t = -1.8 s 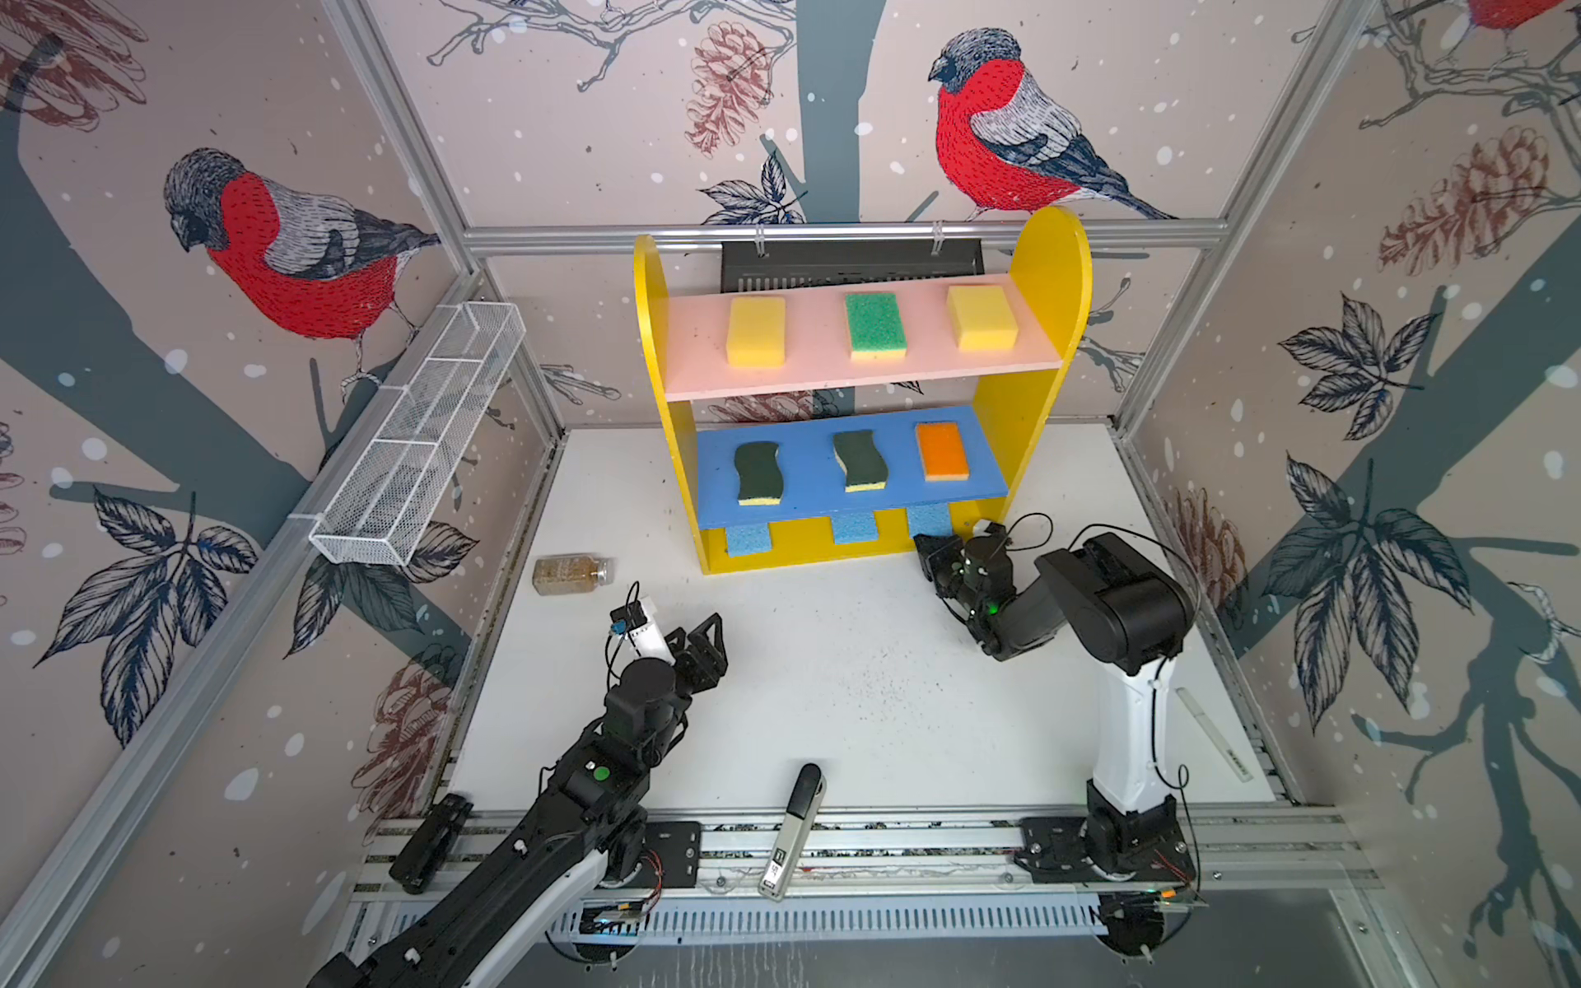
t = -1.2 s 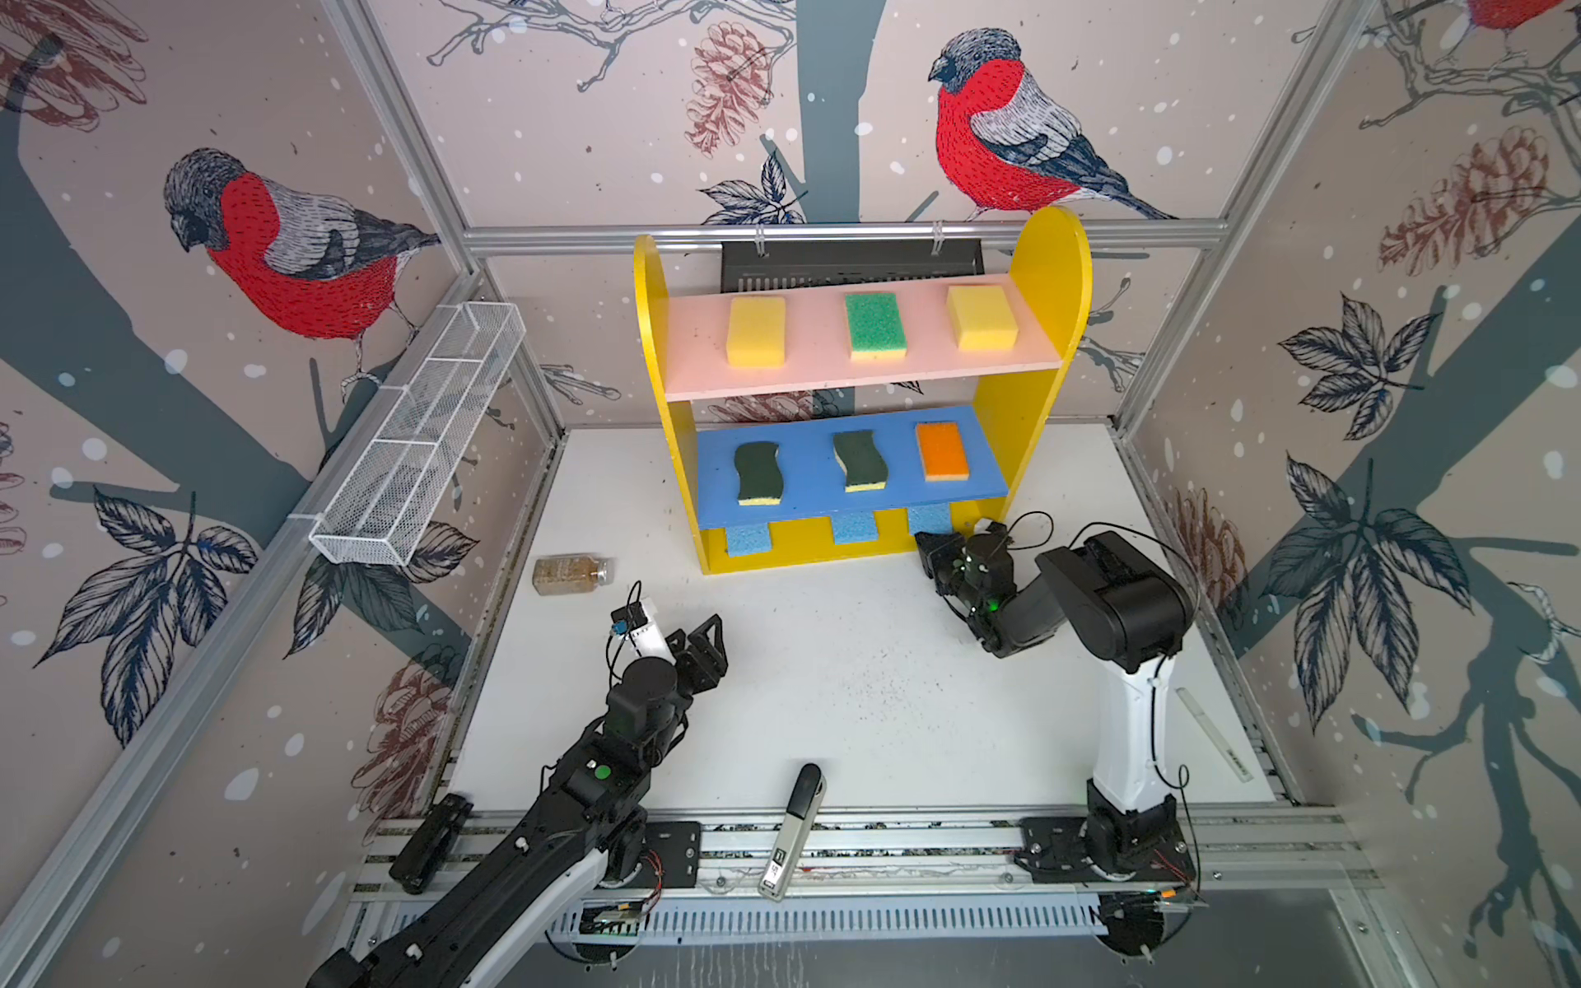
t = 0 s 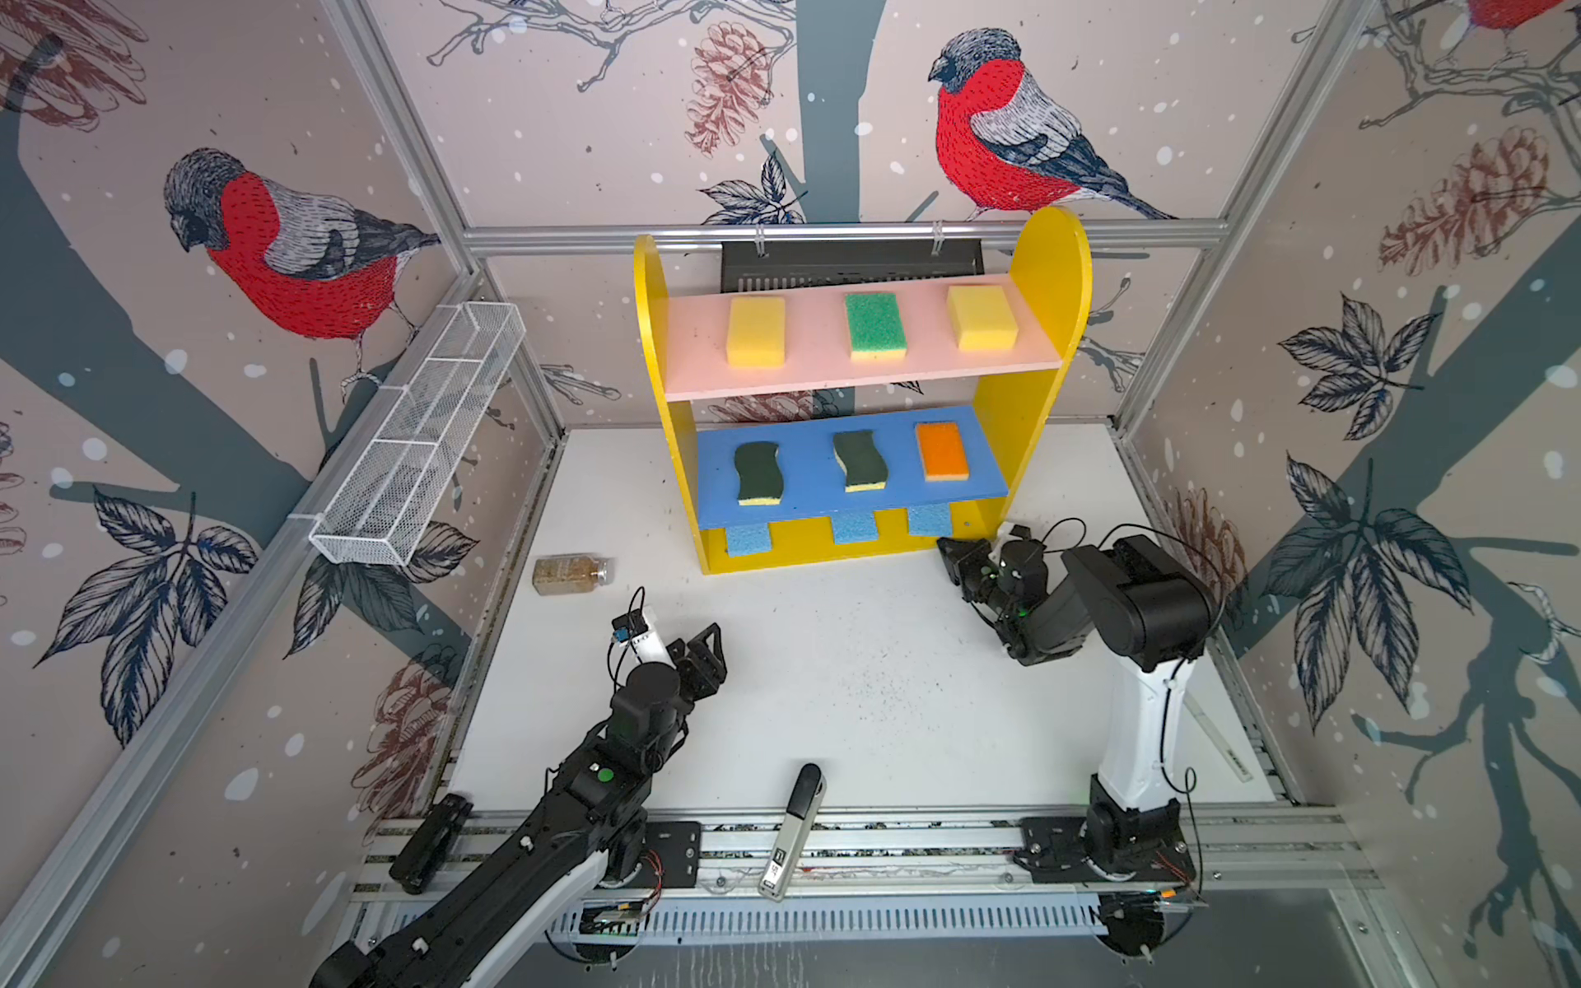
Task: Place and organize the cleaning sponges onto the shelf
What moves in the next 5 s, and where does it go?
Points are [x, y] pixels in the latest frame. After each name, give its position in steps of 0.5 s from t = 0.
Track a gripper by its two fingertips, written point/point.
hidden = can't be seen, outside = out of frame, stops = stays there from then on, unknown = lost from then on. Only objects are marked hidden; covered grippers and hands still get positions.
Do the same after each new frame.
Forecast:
robot's left gripper: [683, 641]/[717, 628] [681, 638]/[713, 624] [680, 635]/[713, 620] [679, 636]/[711, 620] [679, 637]/[711, 622] [680, 638]/[712, 622] [679, 635]/[710, 619] [673, 635]/[705, 619] [672, 626]/[711, 613] [676, 611]/[719, 602] [647, 595]/[708, 580]
robot's right gripper: [940, 544]/[940, 545] [945, 543]/[945, 544] [945, 539]/[946, 539] [950, 537]/[950, 537] [953, 534]/[953, 535] [951, 535]/[951, 535] [942, 535]/[943, 535] [949, 553]/[949, 554] [960, 561]/[962, 564] [986, 542]/[1007, 557] [1006, 531]/[1057, 555]

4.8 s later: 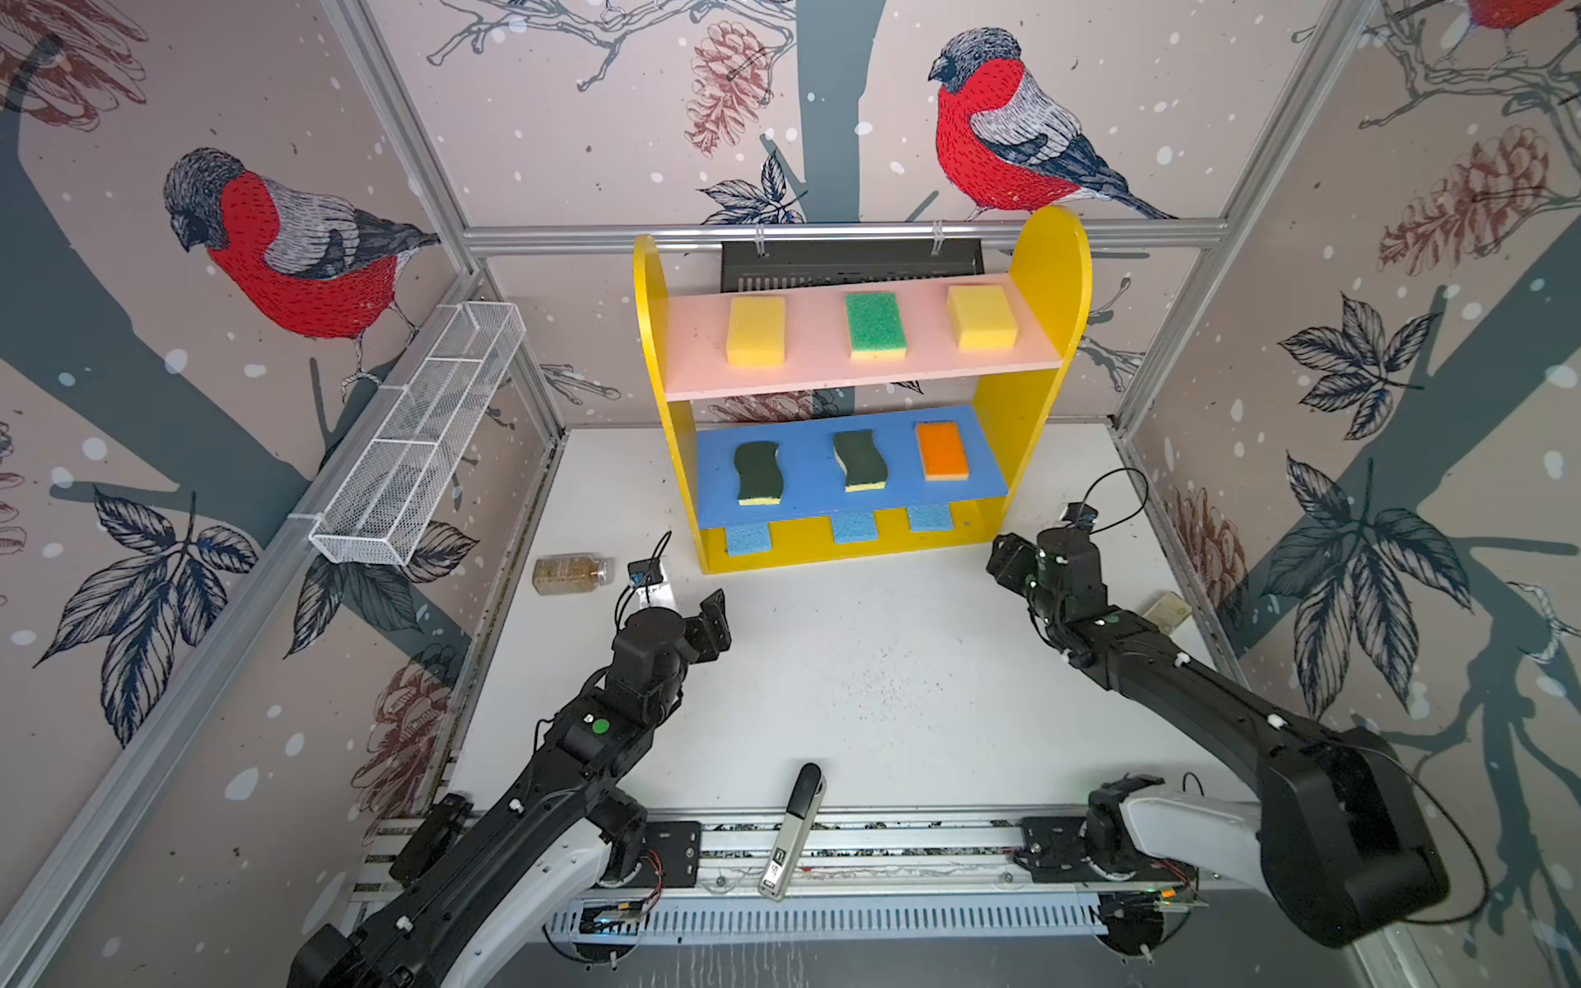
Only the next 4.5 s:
robot's left gripper: [670, 601]/[720, 593] [627, 582]/[687, 563] [565, 598]/[621, 566] [559, 589]/[617, 561] [572, 576]/[631, 555] [595, 569]/[655, 558] [598, 558]/[658, 548] stops
robot's right gripper: [997, 539]/[1034, 559] [1029, 531]/[1087, 556] [1072, 539]/[1129, 569] [1075, 539]/[1131, 566] [1079, 544]/[1139, 567] [1058, 546]/[1119, 562] [1046, 543]/[1106, 555] stops

